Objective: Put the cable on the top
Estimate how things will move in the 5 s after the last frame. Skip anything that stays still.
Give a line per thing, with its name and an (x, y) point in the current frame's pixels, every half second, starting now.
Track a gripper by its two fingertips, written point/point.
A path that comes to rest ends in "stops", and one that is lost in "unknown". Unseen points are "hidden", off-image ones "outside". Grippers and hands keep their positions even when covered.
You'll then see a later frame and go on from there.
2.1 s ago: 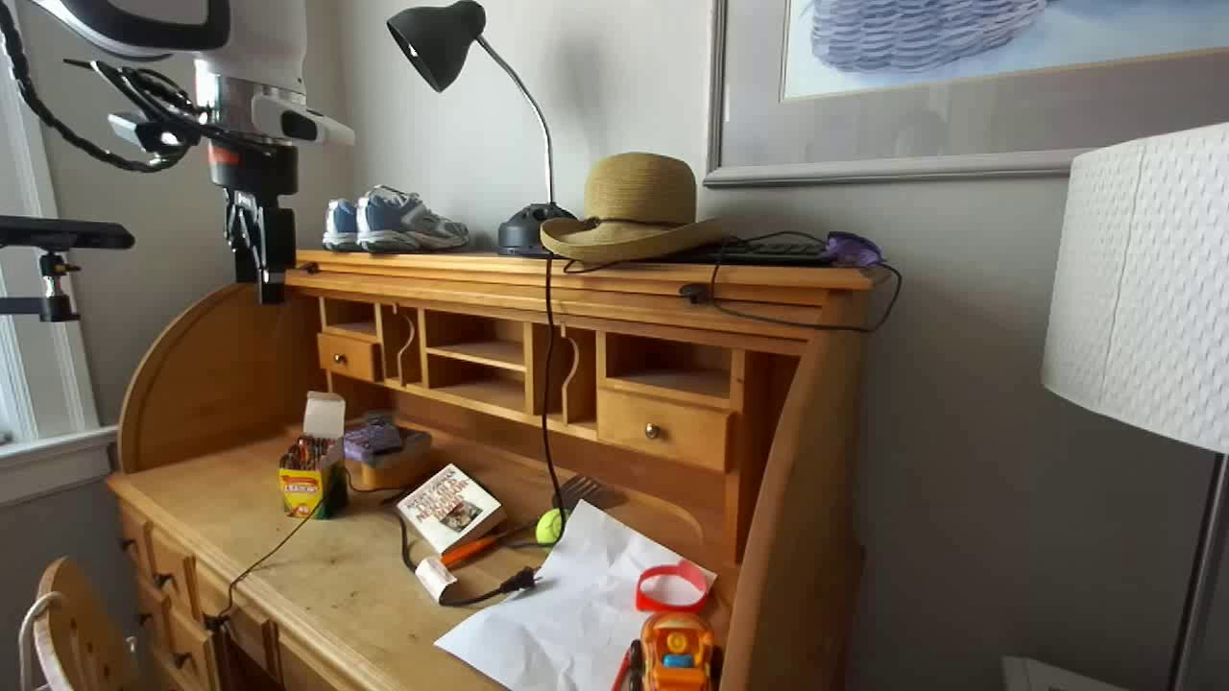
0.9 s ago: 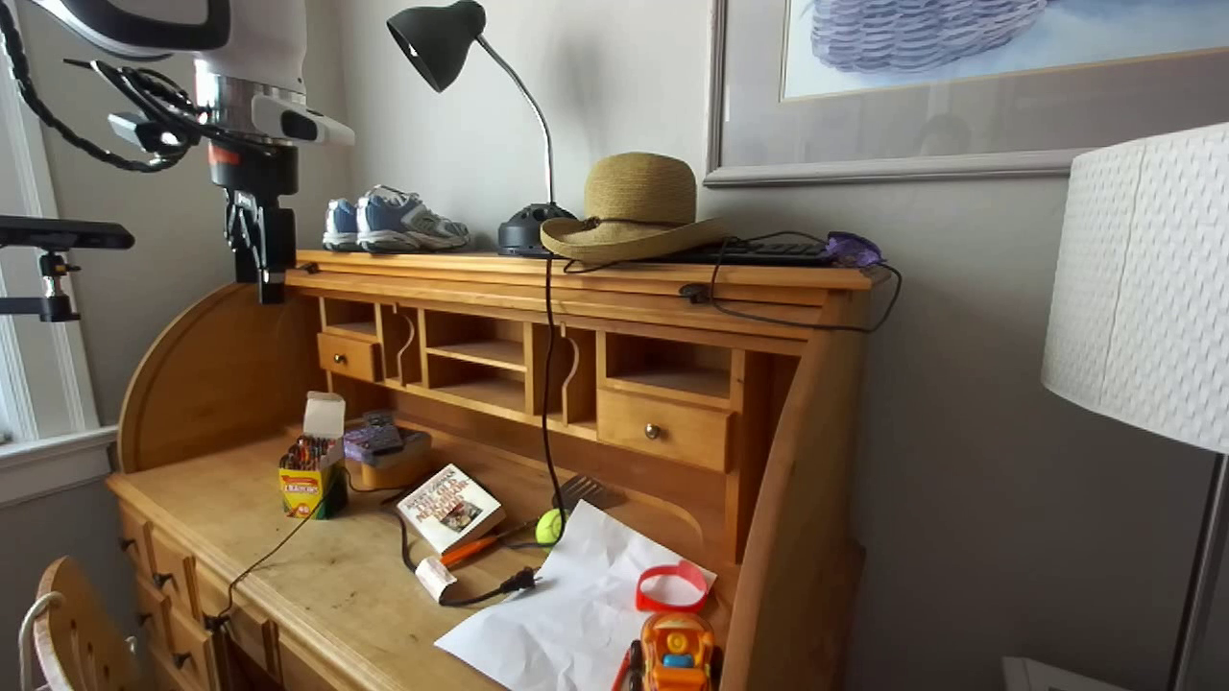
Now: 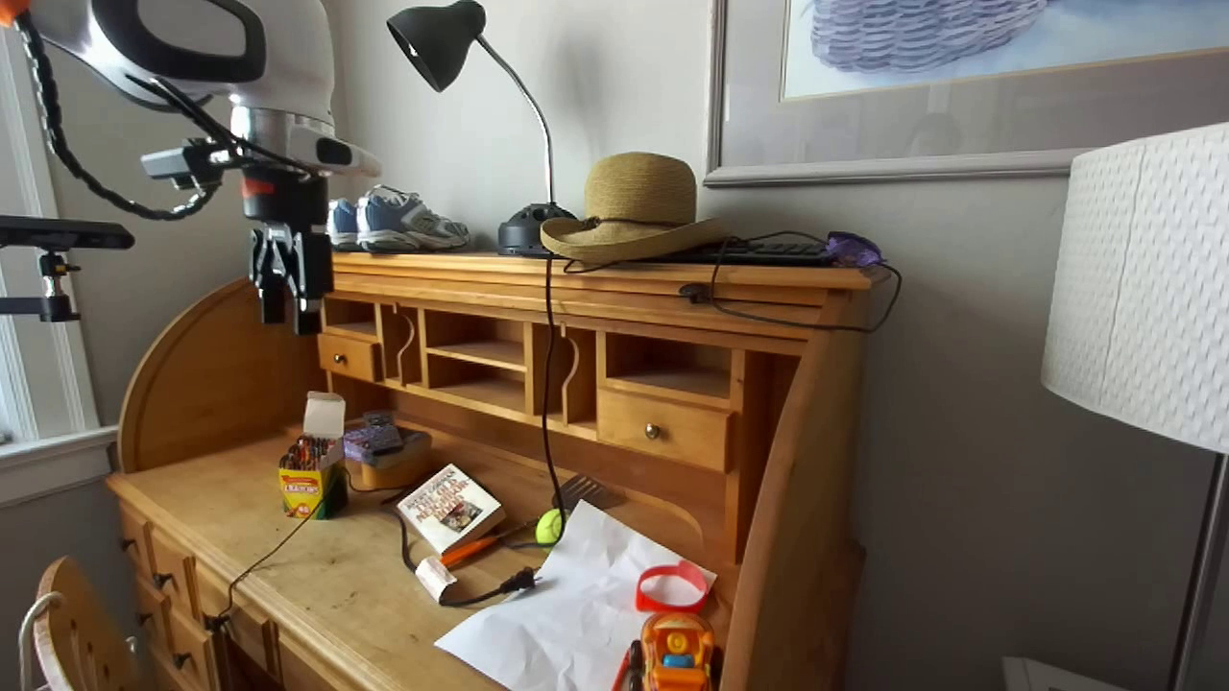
gripper: (309, 333)/(276, 324) (364, 419)/(339, 421) (367, 436)/(345, 437) (412, 479)/(415, 471) (482, 499)/(493, 472) (487, 498)/(499, 469) (483, 529)/(494, 502) (510, 545)/(521, 517) (515, 557)/(526, 533) (532, 552)/(537, 542) (534, 551)/(535, 550)

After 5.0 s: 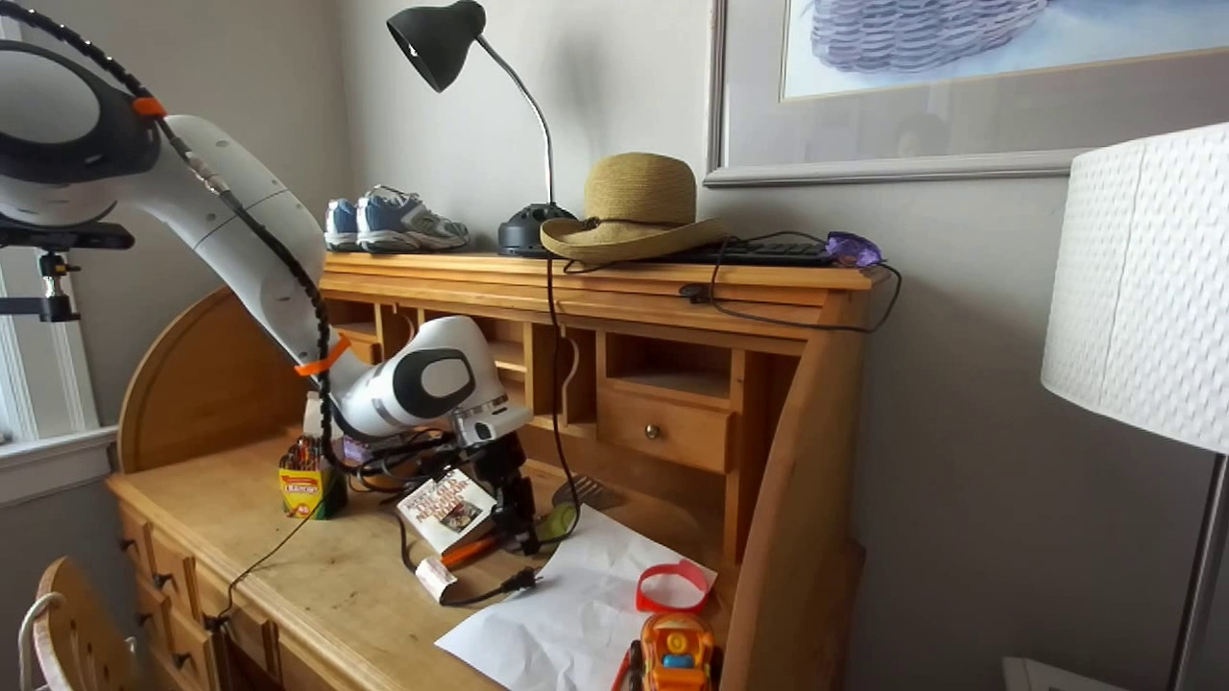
black power cable with plug and white tag: (511, 501) (504, 491) (492, 491) (472, 499) (454, 499) (442, 499) (434, 497) (442, 502) (439, 503) (429, 495) (421, 486)
white paperback book: (449, 511) (449, 510) (446, 509) (435, 510) (431, 506) (425, 505) (421, 507) stops
spatula with orange handle: (522, 524) (522, 515) (513, 518) (487, 531) (475, 535) (464, 538) (453, 541) (452, 541) (448, 543) stops
gripper: (534, 551)/(535, 550) (543, 523)/(544, 521) (511, 526)/(512, 524) (443, 564)/(443, 563) (419, 569)/(419, 568) (396, 569)/(395, 569) (395, 561)/(394, 561) (429, 570)/(427, 570) (417, 582)/(414, 582) (397, 562)/(395, 562) (382, 546)/(379, 546)

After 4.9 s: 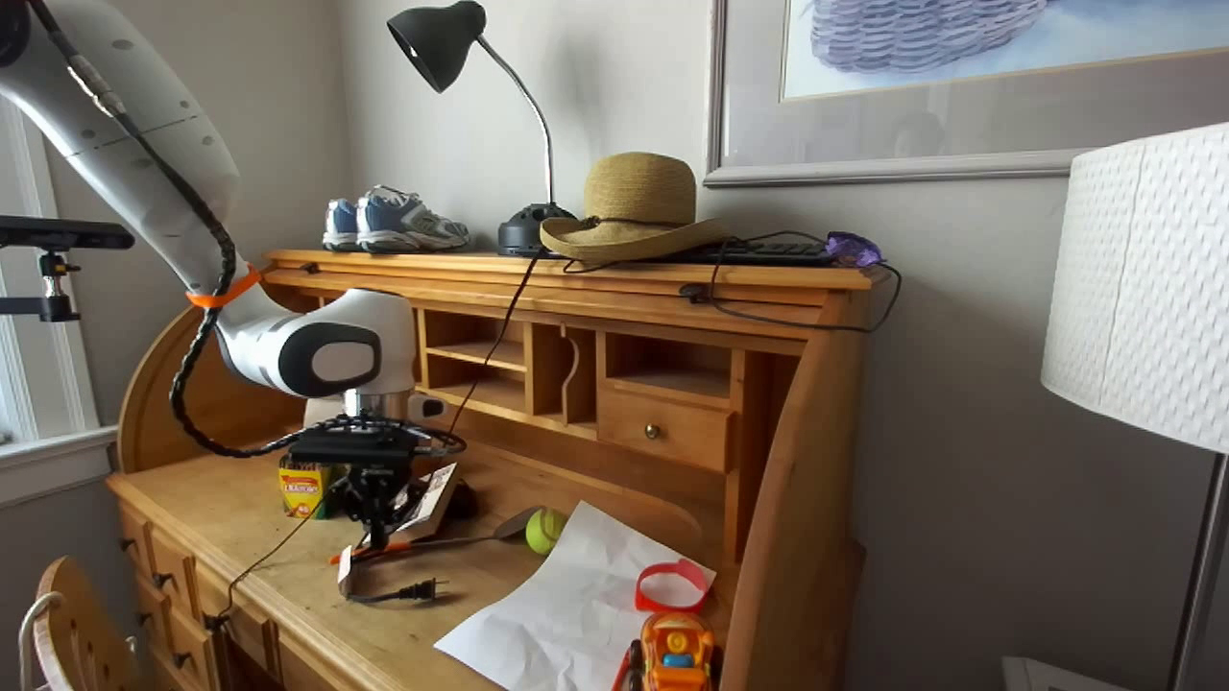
black power cable with plug and white tag: (421, 488) (423, 479) (438, 470) (441, 453) (439, 443) (436, 434) (430, 455) (424, 477) (421, 488) stops
spatula with orange handle: (440, 541) (440, 539) (440, 536) (446, 521) (456, 508) (466, 496) (473, 494) (481, 492) stops
gripper: (383, 548)/(380, 548) (380, 517)/(377, 517) (406, 480)/(403, 479) (425, 431)/(422, 431) (431, 403)/(429, 403) (411, 395)/(408, 395) (400, 389)/(398, 389) (389, 453)/(369, 454) (406, 501)/(357, 510) (416, 502)/(363, 522) (447, 414)/(401, 445)

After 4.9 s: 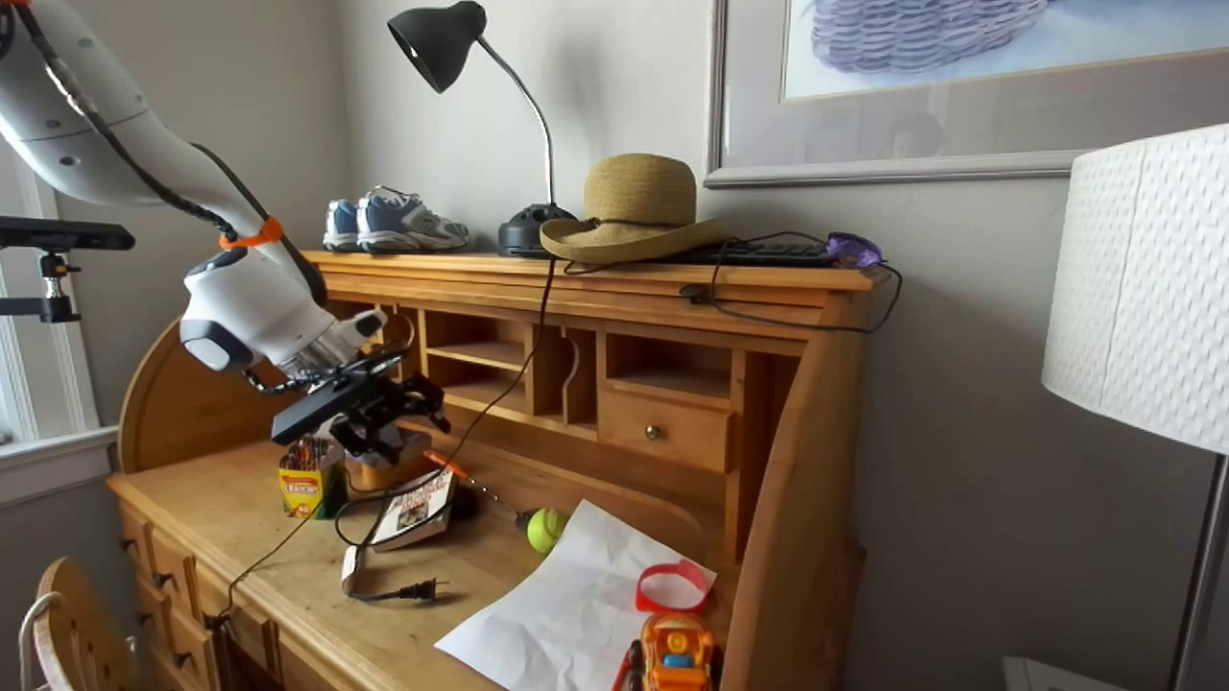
black power cable with plug and white tag: (421, 489) (422, 490) (446, 505) stops
gripper: (447, 431)/(400, 461) (447, 460)/(397, 485) (464, 518)/(414, 533) (479, 486)/(433, 499) (488, 479)/(442, 486) (480, 488)/(432, 489) (450, 485)/(402, 478) (458, 513)/(409, 502) (463, 528)/(416, 514) (453, 522)/(418, 510) (440, 505)/(428, 501)

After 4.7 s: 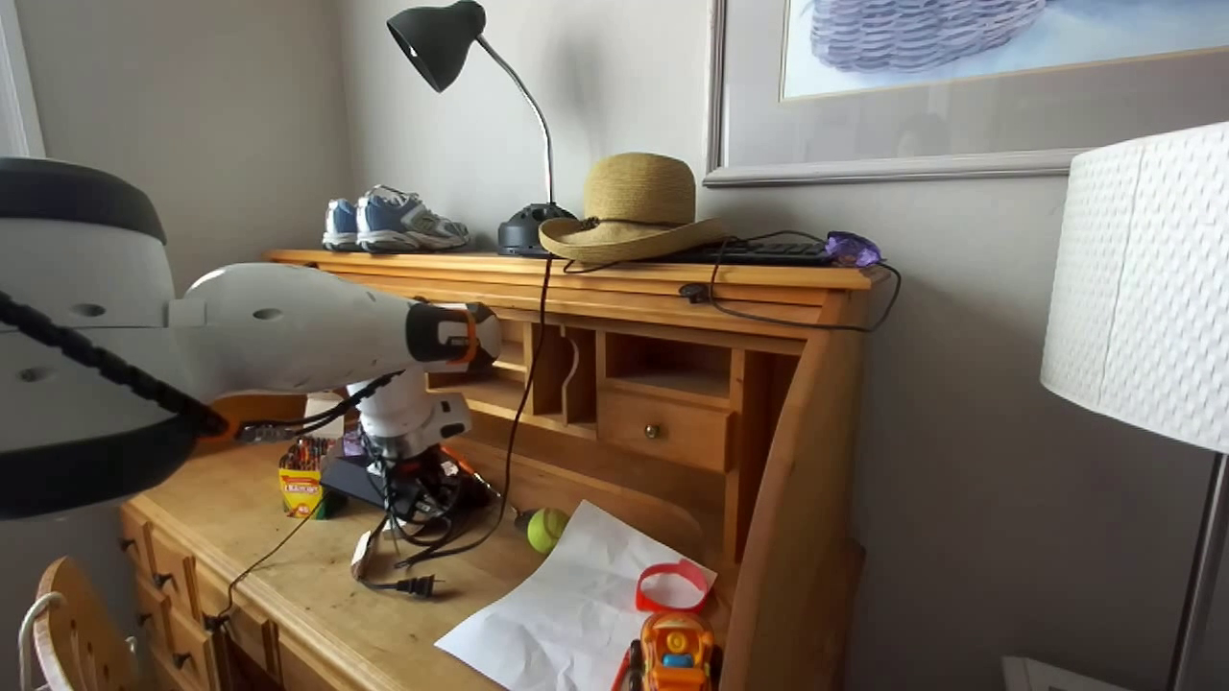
white paperback book: (428, 503) (432, 499) (436, 495) (443, 489) (465, 484) (499, 495) (524, 514) (521, 518) (514, 525) stops
gripper: (446, 514)/(423, 506) (436, 501)/(424, 497) (445, 499)/(433, 496) (451, 484)/(438, 482) (465, 473)/(455, 468) (487, 487)/(481, 483) (504, 520)/(500, 515) (495, 533)/(493, 523) (488, 526)/(474, 516) (489, 516)/(457, 516) (473, 509)/(426, 517)

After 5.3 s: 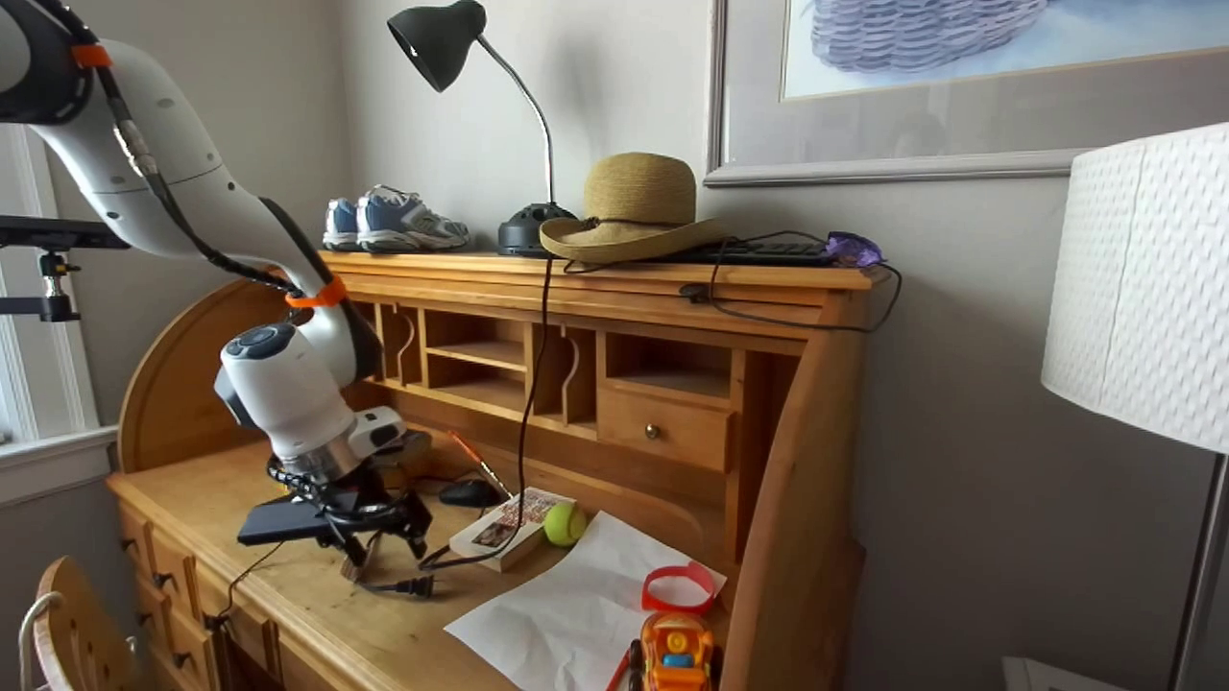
gripper: (424, 550)/(367, 559) (381, 589)/(318, 595) (430, 543)/(372, 550) (438, 538)/(378, 552) (418, 578)/(377, 585) (424, 571)/(410, 573) (448, 544)/(401, 555) (475, 522)/(416, 538) (454, 559)/(402, 569) (432, 571)/(415, 574) (421, 571)/(415, 572)

